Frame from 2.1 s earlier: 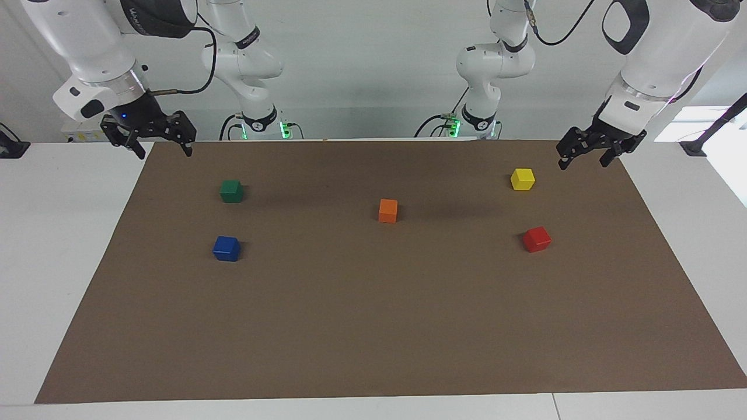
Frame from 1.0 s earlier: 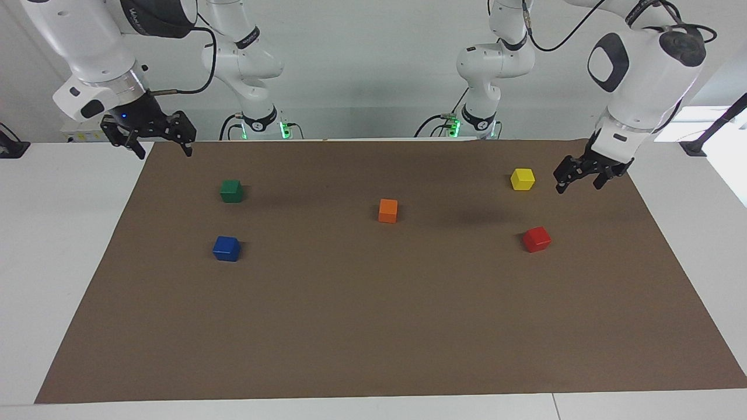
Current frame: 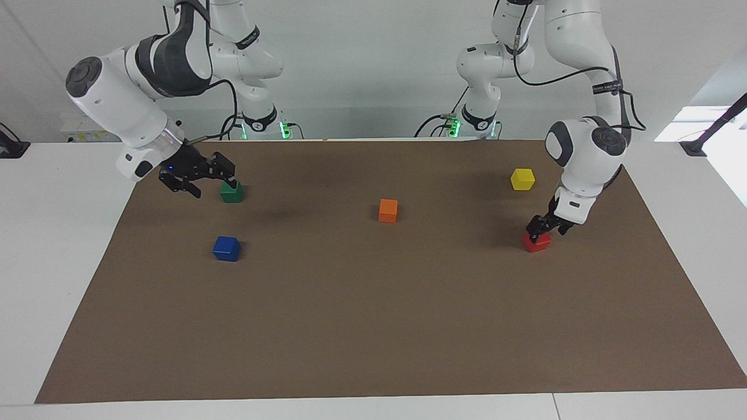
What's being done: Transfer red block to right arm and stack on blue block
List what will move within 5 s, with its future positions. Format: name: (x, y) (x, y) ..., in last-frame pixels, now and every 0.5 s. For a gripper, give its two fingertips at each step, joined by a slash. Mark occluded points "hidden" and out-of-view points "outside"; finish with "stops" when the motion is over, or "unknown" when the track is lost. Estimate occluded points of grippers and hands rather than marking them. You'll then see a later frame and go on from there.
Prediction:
red block: (536, 239) (537, 240) (544, 231) (516, 193) (457, 146) (419, 146) (402, 152) (392, 153) stops
robot's left gripper: (534, 241)/(560, 233) (528, 244)/(555, 237) (537, 236)/(553, 231) (514, 196)/(522, 186) (457, 155)/(458, 140) (402, 159)/(399, 142) (397, 163)/(391, 146) (394, 166)/(386, 149) (394, 166)/(386, 149) (394, 165)/(386, 148) (416, 171)/(401, 143)
robot's right gripper: (201, 195)/(234, 186) (246, 215)/(268, 201) (283, 210)/(292, 189) (322, 202)/(320, 182) (363, 176)/(352, 156) (381, 163)/(362, 146) (387, 164)/(365, 147) (401, 163)/(379, 145) (403, 165)/(384, 149) stops

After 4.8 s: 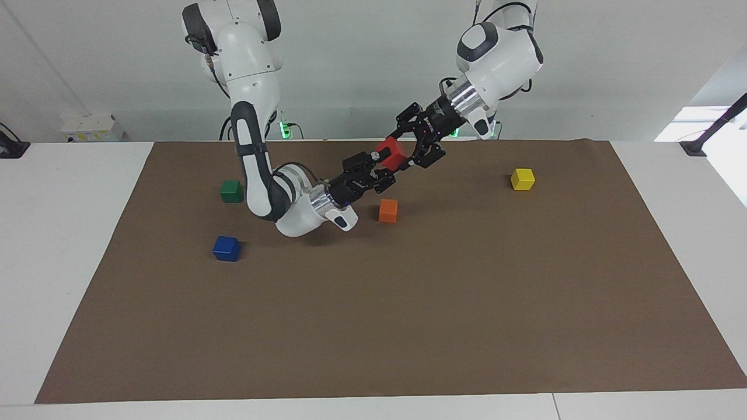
red block: (391, 154) (381, 154) (340, 157) (295, 164) (245, 181) (225, 208) (221, 226) (218, 238) stops
robot's left gripper: (399, 168)/(387, 143) (462, 180)/(444, 153) (510, 190)/(505, 169) (547, 190)/(567, 174) (556, 180)/(589, 170) (548, 167)/(583, 159) stops
robot's right gripper: (403, 161)/(391, 151) (392, 164)/(383, 151) (345, 169)/(346, 153) (293, 174)/(304, 159) (236, 187)/(256, 179) (213, 213)/(236, 211) (210, 231)/(231, 233) (209, 242)/(230, 244) (206, 245)/(226, 247) (206, 245)/(227, 247) (194, 236)/(228, 240)

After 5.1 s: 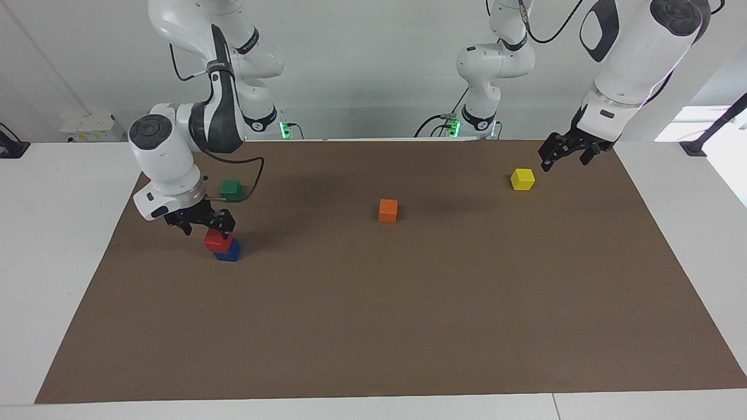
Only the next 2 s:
robot's right gripper: (190, 233)/(224, 236) (171, 204)/(211, 204) (155, 165)/(198, 162) (147, 154)/(190, 151) (142, 154)/(185, 151)

